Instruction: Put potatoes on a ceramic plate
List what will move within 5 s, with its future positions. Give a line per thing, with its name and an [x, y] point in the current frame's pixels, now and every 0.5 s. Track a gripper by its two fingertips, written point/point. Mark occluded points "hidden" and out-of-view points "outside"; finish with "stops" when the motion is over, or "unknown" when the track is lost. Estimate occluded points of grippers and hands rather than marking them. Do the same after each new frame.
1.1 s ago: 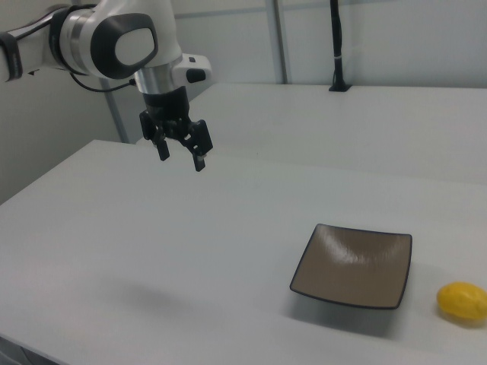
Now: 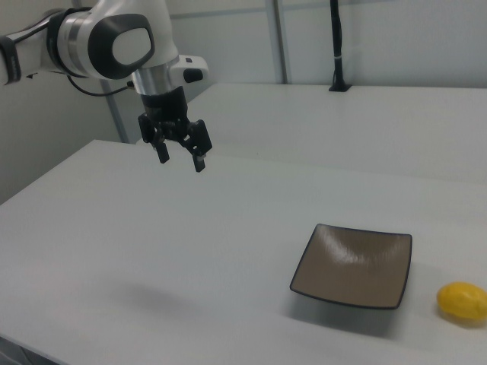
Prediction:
yellow potato: [463, 300] [463, 300] [463, 300] [463, 300] [463, 300] [463, 300] [463, 300] [464, 300] [467, 301] [471, 302] [477, 288]
gripper: [201, 170]/[169, 163] [204, 170]/[172, 164] [222, 169]/[190, 162] [286, 182]/[256, 169] [339, 193]/[320, 166] [408, 228]/[396, 193] [458, 284]/[447, 244] [466, 300]/[455, 260] [467, 312]/[456, 273] [469, 324]/[459, 289] [474, 315]/[465, 288]

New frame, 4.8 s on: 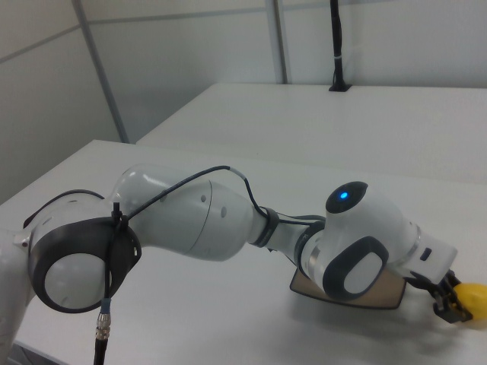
yellow potato: [473, 302] [481, 273] [453, 251] [418, 240] [385, 250] [351, 261] [342, 265] stops
gripper: [471, 319]/[463, 292] [482, 295]/[472, 268] [465, 263]/[456, 236] [406, 249]/[398, 225] [386, 250]/[374, 218] [383, 248]/[372, 215] [346, 234]/[331, 207] [260, 204]/[238, 189] [204, 193]/[170, 190] [187, 181]/[153, 174] [187, 181]/[153, 174]

